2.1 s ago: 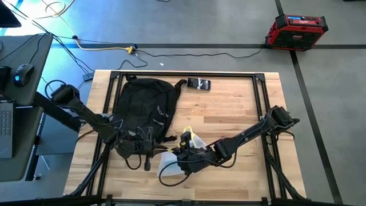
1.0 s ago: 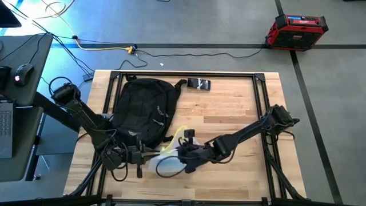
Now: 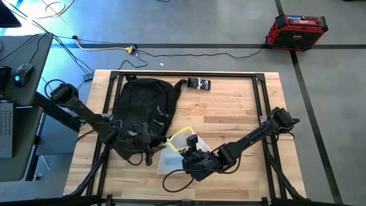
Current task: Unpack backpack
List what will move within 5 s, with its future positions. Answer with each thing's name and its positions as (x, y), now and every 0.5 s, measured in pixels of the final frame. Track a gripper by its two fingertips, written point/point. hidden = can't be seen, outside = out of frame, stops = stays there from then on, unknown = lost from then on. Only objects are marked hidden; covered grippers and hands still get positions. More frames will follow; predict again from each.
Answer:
black backpack: (146, 115) (146, 115) (146, 115) (146, 115) (146, 115) (146, 116) (147, 119) (148, 121) stops
translucent pouch with yellow zipper: (184, 153) (184, 153) (187, 155) (190, 156) (191, 156) (192, 156) (192, 156) (192, 156) (193, 156) (189, 154) (183, 153)
robot's left gripper: (165, 138)/(166, 146) (168, 138)/(169, 144) (168, 141)/(169, 146) (170, 149)/(170, 149) (165, 143)/(165, 143) (161, 147)/(162, 150) (162, 152)/(164, 156) (165, 151)/(167, 155) (168, 156)/(169, 157) (169, 147)/(169, 147) (152, 131)/(152, 131)
robot's right gripper: (180, 152)/(180, 152) (180, 152)/(180, 152) (180, 153)/(180, 153) (180, 152)/(180, 152) (181, 149)/(181, 149) (181, 150)/(181, 150) (181, 150)/(181, 150) (181, 150)/(181, 150) (181, 150)/(181, 150) (180, 152)/(180, 150) (172, 151)/(170, 144)

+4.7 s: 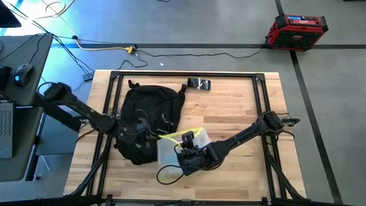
translucent pouch with yellow zipper: (184, 152) (183, 155) (186, 160) (187, 163) (187, 163) (187, 163) (188, 162) (190, 159) (191, 157) stops
robot's left gripper: (161, 138)/(161, 138) (155, 135)/(155, 135) (162, 150)/(162, 150) (163, 152)/(163, 152) (164, 153)/(164, 153) (165, 151)/(165, 151) (164, 150)/(164, 150) (158, 147)/(159, 151) (158, 143)/(160, 148) (166, 143)/(166, 147) (169, 153)/(169, 154)
robot's right gripper: (182, 150)/(181, 145) (168, 141)/(166, 135) (169, 141)/(168, 137) (165, 155)/(164, 152) (164, 153)/(164, 151) (169, 154)/(167, 146) (167, 153)/(167, 147) (170, 143)/(170, 143) (171, 147)/(171, 147) stops

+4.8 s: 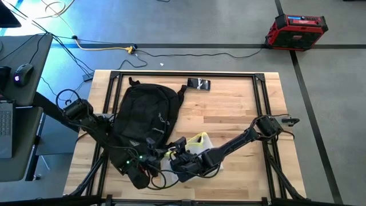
translucent pouch with yellow zipper: (192, 156) (191, 154) (191, 153) (190, 153) (190, 153) (190, 153) (188, 153) (184, 154) (180, 155) stops
robot's left gripper: (169, 152)/(169, 152) (169, 156)/(169, 157) (159, 145)/(159, 146) (166, 145)/(166, 151) (171, 141)/(171, 147) (173, 145)/(173, 147) (172, 143)/(172, 143) (168, 143)/(168, 143) (166, 143)/(166, 143) stops
robot's right gripper: (171, 147)/(171, 147) (173, 142)/(173, 142) (176, 139)/(176, 139) (174, 140)/(174, 140) (174, 141)/(174, 141) (174, 141)/(174, 141) (174, 141)/(174, 141) (178, 147)/(178, 142) (166, 156)/(166, 149) (166, 148)/(167, 144) (169, 144)/(169, 144)

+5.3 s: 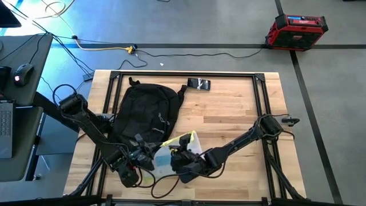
translucent pouch with yellow zipper: (177, 155) (177, 155) (178, 156) (180, 156) (181, 157) (180, 160) (183, 157) (187, 140) (197, 137) (198, 137) (201, 139)
robot's left gripper: (162, 144)/(162, 144) (161, 145)/(161, 145) (156, 146)/(156, 146) (156, 146)/(156, 146) (156, 148)/(156, 148) (151, 158)/(151, 158) (151, 151)/(151, 151) (163, 121)/(163, 121) (186, 139)/(186, 139) (184, 163)/(184, 163) (197, 155)/(196, 159)
robot's right gripper: (171, 146)/(171, 146) (180, 133)/(180, 133) (195, 131)/(195, 131) (211, 140)/(211, 140) (219, 152)/(219, 152) (226, 152)/(226, 152) (237, 160)/(237, 160) (231, 138)/(231, 138) (233, 109)/(233, 109) (234, 124)/(234, 124) (239, 132)/(240, 132)

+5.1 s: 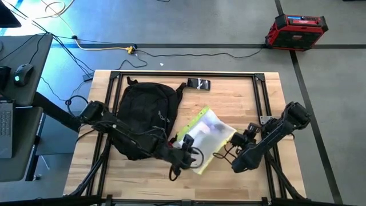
black backpack: (146, 119) (146, 119) (146, 118) (150, 118) (167, 124) (180, 123) (177, 122) (175, 124) (172, 126) stops
translucent pouch with yellow zipper: (203, 140) (203, 140) (203, 140) (204, 140) (210, 141) (214, 141) (217, 141) stops
robot's left gripper: (198, 154)/(196, 159) (156, 149)/(153, 156) (136, 142)/(132, 151) (139, 143)/(139, 144) (174, 137)/(174, 137) (181, 125)/(181, 125) (169, 120)/(169, 120) (167, 115)/(167, 115) stops
robot's right gripper: (244, 132)/(245, 130) (223, 141)/(228, 133) (215, 148)/(220, 139) (215, 149)/(220, 139) (209, 155)/(212, 145) (186, 150)/(187, 139) (199, 143)/(201, 134) (189, 148)/(189, 137) (209, 169)/(208, 157) (225, 176)/(221, 165) (223, 166)/(220, 155)

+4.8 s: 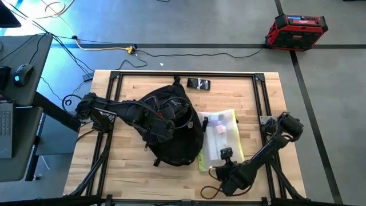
translucent pouch with yellow zipper: (220, 140) (218, 140) (216, 133) (229, 141) (232, 147) (228, 148) (231, 148) (238, 144) (240, 143) (242, 140) (236, 142)
robot's right gripper: (226, 169)/(222, 158) (218, 165)/(214, 154) (216, 153)/(215, 149) (237, 158)/(237, 158) (244, 169)/(242, 164) (222, 176)/(221, 164) (207, 164)/(210, 154) (231, 153)/(234, 143) (218, 152)/(223, 143) (231, 140)/(233, 135) (229, 142)/(229, 142)

